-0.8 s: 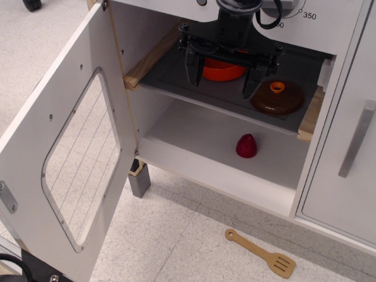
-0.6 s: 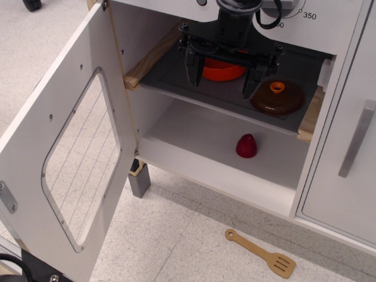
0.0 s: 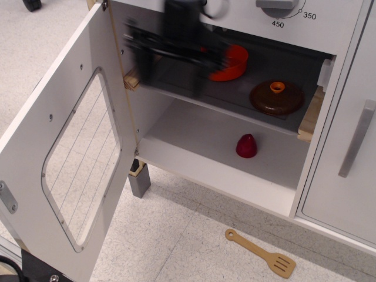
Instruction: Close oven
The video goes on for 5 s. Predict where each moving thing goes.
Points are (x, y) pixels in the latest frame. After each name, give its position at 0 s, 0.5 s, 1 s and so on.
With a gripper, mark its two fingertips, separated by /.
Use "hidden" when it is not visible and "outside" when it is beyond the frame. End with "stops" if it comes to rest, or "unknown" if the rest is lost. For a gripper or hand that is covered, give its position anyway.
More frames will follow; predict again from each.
white oven door with window: (72, 150) (72, 150) (72, 150) (81, 150) (125, 150) (164, 148) (182, 140) (189, 137) (193, 134) (202, 122) (210, 108)
black gripper: (145, 84)/(197, 98) (62, 56)/(116, 69) (5, 66)/(56, 79) (37, 100)/(89, 107) (96, 103)/(149, 102) (147, 104)/(202, 98) (168, 99)/(228, 96) (148, 114)/(204, 121) (165, 142)/(215, 152) (203, 140)/(250, 147) (232, 121)/(279, 125)

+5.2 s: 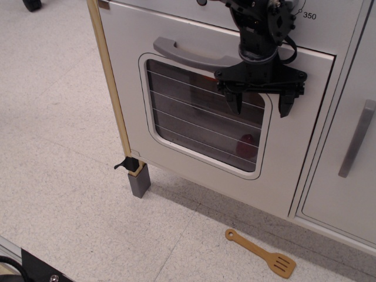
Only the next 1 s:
black gripper: (237, 115)/(283, 118) (241, 124)/(286, 128) (230, 122)/(276, 127)

